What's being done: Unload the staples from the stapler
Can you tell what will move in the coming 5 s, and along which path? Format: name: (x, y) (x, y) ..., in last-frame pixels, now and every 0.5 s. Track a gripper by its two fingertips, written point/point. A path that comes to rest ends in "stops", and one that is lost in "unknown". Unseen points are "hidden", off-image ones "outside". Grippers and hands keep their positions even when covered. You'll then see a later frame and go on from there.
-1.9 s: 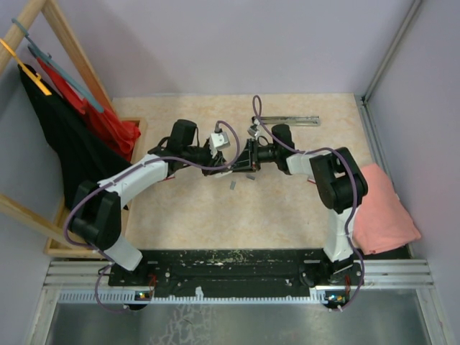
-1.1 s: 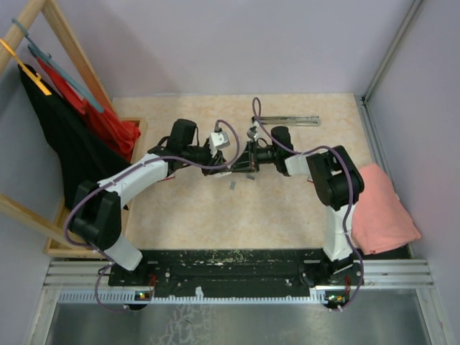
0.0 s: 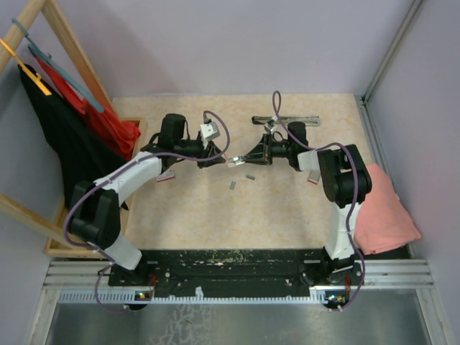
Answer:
robot's left gripper: (224, 156)/(225, 160) (222, 159)/(223, 164) (219, 155)/(224, 171) (224, 129)/(233, 143) (229, 148)/(236, 155) (232, 153)/(237, 157) (235, 156)/(236, 157) (235, 156)/(236, 157) (228, 153)/(231, 155) (224, 158)/(226, 162) (219, 152)/(221, 155)
robot's right gripper: (243, 159)/(243, 160) (246, 155)/(246, 155) (249, 151)/(250, 152) (251, 152)/(251, 153) (247, 154)/(247, 154) (245, 152)/(245, 152) (245, 151)/(245, 151) (245, 151)/(245, 151) (250, 149)/(254, 150) (253, 149)/(259, 150) (257, 147)/(264, 148)

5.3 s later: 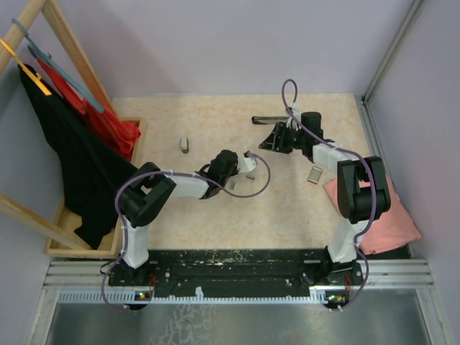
robot's left gripper: (221, 157)/(223, 161) (218, 156)/(221, 160) (220, 159)/(223, 163) (227, 150)/(230, 153) (228, 156)/(232, 159) (234, 156)/(238, 159) (233, 154)/(236, 157) (233, 156)/(237, 159) stops
robot's right gripper: (260, 146)/(267, 148) (260, 146)/(267, 148) (260, 147)/(267, 149) (257, 148)/(265, 150) (244, 153)/(257, 153) (242, 154)/(256, 153) (242, 155)/(256, 153) (242, 156)/(255, 154) (242, 156)/(255, 154) (245, 154)/(259, 152) (244, 152)/(258, 149)

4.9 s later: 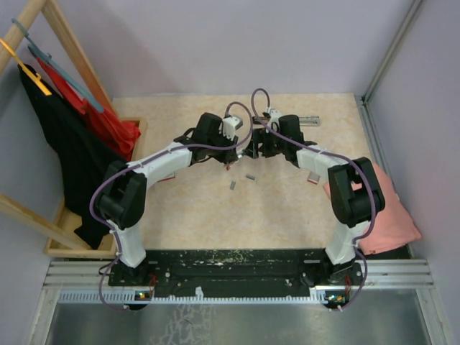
small pink and white stapler: (234, 161) (234, 163) (233, 163) (233, 164) (232, 163) (233, 162) (226, 157) (223, 155) (225, 145) (238, 159) (239, 164)
robot's left gripper: (234, 156)/(237, 159) (234, 159)/(237, 161) (233, 159)/(236, 161) (233, 160)/(236, 162) (233, 159)/(236, 160) (232, 158)/(236, 160) (220, 156)/(224, 159) (219, 154)/(221, 157) (222, 142)/(225, 146) (229, 160)/(232, 164) (232, 166)/(235, 171)
robot's right gripper: (244, 152)/(259, 149) (244, 153)/(257, 148) (242, 155)/(255, 149) (241, 157)/(253, 150) (244, 153)/(257, 147) (243, 153)/(256, 146) (257, 144)/(272, 142) (274, 138)/(289, 140) (271, 139)/(286, 141) (254, 143)/(264, 146) (238, 161)/(242, 161)

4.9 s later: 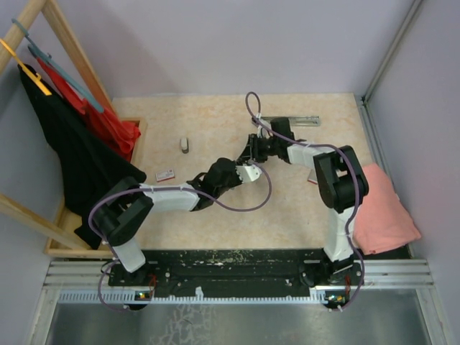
robot's left gripper: (233, 166)/(235, 171) (232, 161)/(234, 165) (235, 150)/(238, 154) (236, 158)/(240, 161) (235, 156)/(239, 159) (239, 159)/(242, 161) (238, 161)/(241, 164) (238, 163)/(241, 165) (235, 160)/(238, 163) (236, 155)/(240, 158) (238, 155)/(241, 157)
robot's right gripper: (237, 162)/(241, 162) (240, 161)/(246, 159) (242, 158)/(250, 154) (244, 147)/(254, 142) (245, 152)/(256, 144) (245, 157)/(256, 144) (244, 159)/(255, 143) (244, 160)/(252, 142) (243, 156)/(249, 139) (248, 150)/(253, 134) (251, 150)/(258, 135)

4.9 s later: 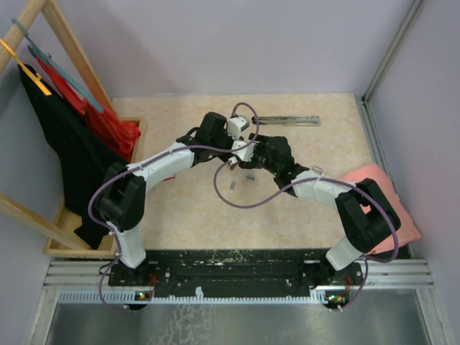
small pink and white stapler: (236, 162) (236, 160) (235, 160) (234, 160) (233, 161) (232, 160) (233, 160) (234, 163) (237, 167) (238, 170) (237, 171)
robot's left gripper: (238, 155)/(241, 158) (235, 152)/(238, 154) (232, 157)/(236, 159) (234, 158)/(237, 160) (237, 160)/(240, 162) (235, 158)/(239, 161) (236, 159)/(240, 161) (237, 159)/(240, 161) (239, 165)/(242, 167) stops
robot's right gripper: (250, 151)/(256, 135) (257, 141)/(267, 128) (255, 141)/(267, 129) (245, 156)/(256, 142) (245, 160)/(257, 147) (249, 155)/(262, 143) (244, 158)/(256, 146) (245, 160)/(256, 147) (245, 152)/(256, 138) (244, 164)/(251, 147) (246, 167)/(252, 149)

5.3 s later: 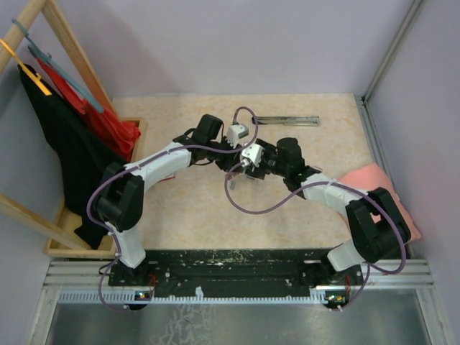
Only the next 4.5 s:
robot's right gripper: (247, 165)/(253, 148) (247, 159)/(253, 142) (251, 153)/(253, 147) (254, 155)/(255, 153) (256, 149)/(257, 146) (252, 166)/(252, 161) (249, 169)/(248, 165) stops

